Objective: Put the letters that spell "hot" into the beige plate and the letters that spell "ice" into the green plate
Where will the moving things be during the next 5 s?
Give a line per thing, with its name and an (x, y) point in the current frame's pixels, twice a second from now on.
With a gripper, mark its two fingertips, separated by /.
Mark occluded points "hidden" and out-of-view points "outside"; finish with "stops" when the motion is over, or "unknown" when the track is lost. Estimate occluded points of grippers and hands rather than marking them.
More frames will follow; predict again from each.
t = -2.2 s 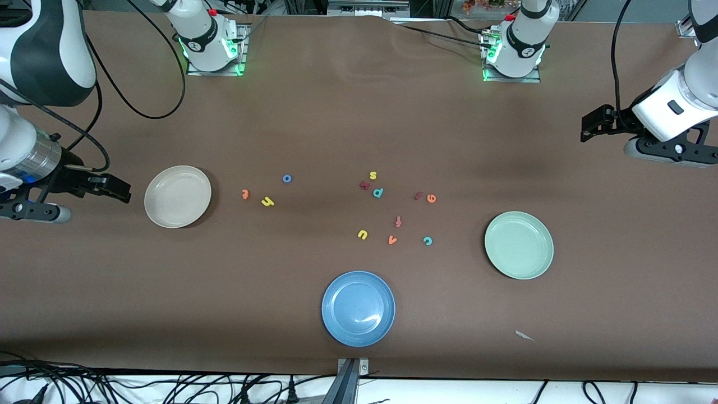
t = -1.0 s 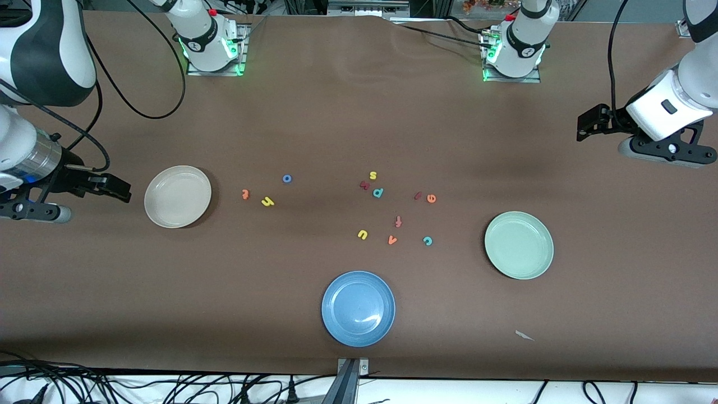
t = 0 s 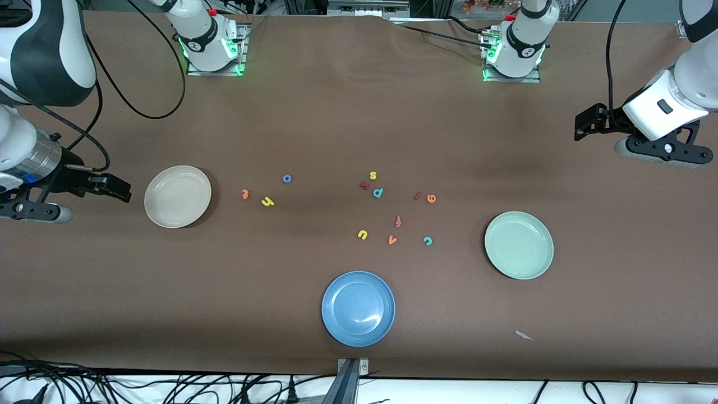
robot's left gripper: (577, 136)/(621, 144) (577, 136)/(620, 144) (577, 136)/(620, 144) (577, 136)/(620, 144) (575, 136)/(618, 144) (567, 136)/(610, 145) (520, 166)/(558, 177) (466, 205)/(499, 219) (435, 229)/(464, 246) (426, 235)/(449, 253) (423, 235)/(439, 248)
robot's right gripper: (87, 194)/(127, 199) (87, 194)/(127, 199) (87, 194)/(127, 199) (87, 192)/(128, 197) (92, 191)/(133, 195) (97, 190)/(138, 194) (131, 190)/(171, 192) (181, 198)/(216, 200) (223, 195)/(253, 194) (235, 193)/(253, 192) (239, 195)/(253, 194)

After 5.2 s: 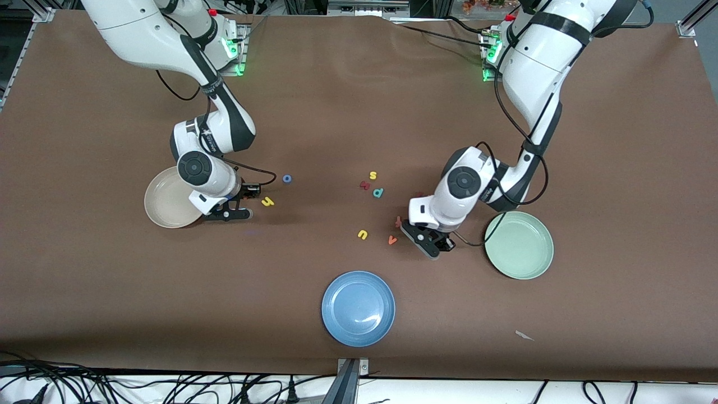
robot's left gripper: (424, 237)/(432, 245) (428, 242)/(434, 248) (473, 248)/(479, 255) (499, 238)/(505, 246) (487, 223)/(505, 248) (443, 200)/(466, 222) (416, 187)/(435, 206) (409, 193)/(421, 204) (407, 189)/(419, 201) (412, 191)/(418, 198) (417, 193)/(419, 195)
robot's right gripper: (239, 195)/(253, 195) (241, 196)/(252, 195) (242, 196)/(251, 195) (244, 196)/(250, 195) (232, 197)/(238, 197) (178, 191)/(184, 191) (155, 192)/(161, 192) (148, 199)/(174, 197) (188, 211)/(218, 202) (234, 208)/(260, 192) (258, 213)/(279, 195)

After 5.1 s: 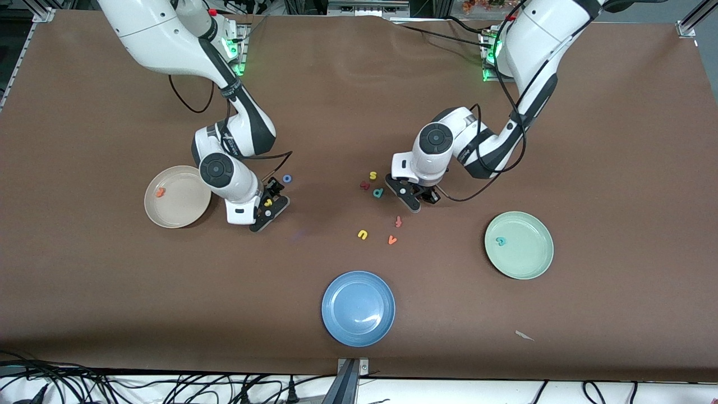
yellow letter h: (267, 202) (267, 202) hidden hidden hidden hidden hidden hidden hidden (179, 189) (179, 189)
robot's left gripper: (418, 193)/(420, 195) (441, 200)/(444, 202) (476, 214)/(478, 217) (509, 225)/(511, 228) (513, 233)/(515, 236) (509, 228)/(518, 241) (493, 212)/(514, 236) (455, 199)/(480, 218) (419, 182)/(446, 193) (420, 189)/(440, 195) (424, 191)/(442, 197)
robot's right gripper: (257, 214)/(278, 196) (259, 212)/(275, 196) (265, 207)/(271, 201) (253, 210)/(260, 205) (180, 198)/(188, 194) (171, 186)/(179, 184) (171, 190)/(183, 186) (168, 194)/(190, 189) (226, 188)/(251, 187) (265, 182)/(294, 181) (271, 180)/(299, 179)

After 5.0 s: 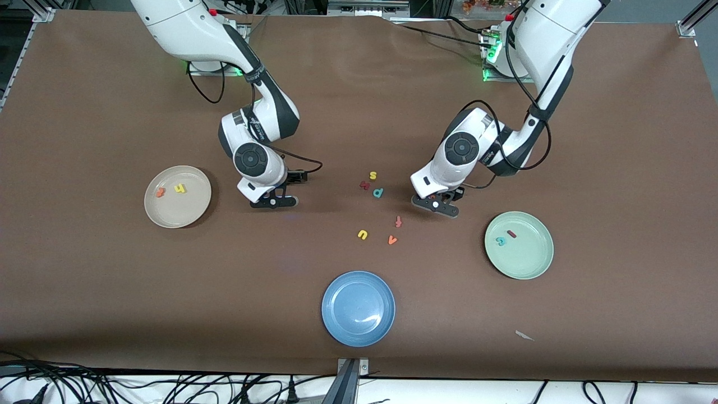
robot's left gripper: (423, 191)/(442, 197) (428, 197)/(441, 202) (430, 199)/(439, 202) (452, 208)/(460, 212) (500, 228)/(508, 234) (509, 246)/(516, 253) (511, 244)/(527, 258) (514, 217)/(542, 239) (559, 170)/(600, 183) (578, 140)/(622, 147) (586, 139)/(632, 145)
robot's right gripper: (271, 180)/(299, 179) (274, 179)/(296, 178) (280, 179)/(295, 178) (281, 179)/(294, 178) (283, 179)/(292, 178) (283, 180)/(291, 180) (236, 189)/(245, 190) (195, 188)/(204, 188) (185, 192)/(199, 191) (145, 197)/(177, 196) (91, 188)/(131, 188)

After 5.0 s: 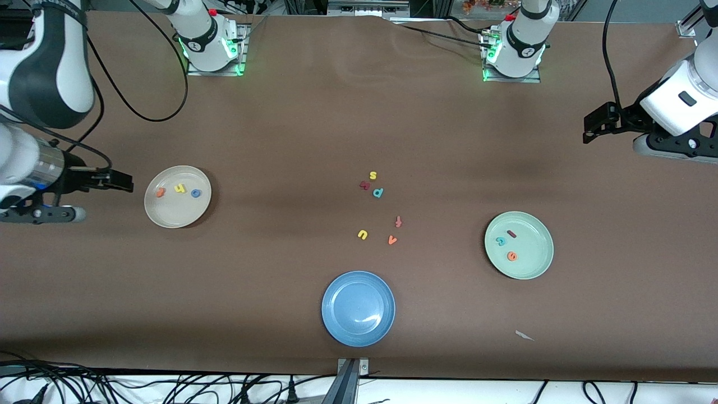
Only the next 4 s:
robot's right gripper: (92, 188)/(131, 188) (83, 189)/(123, 191) (70, 188)/(110, 189) stops

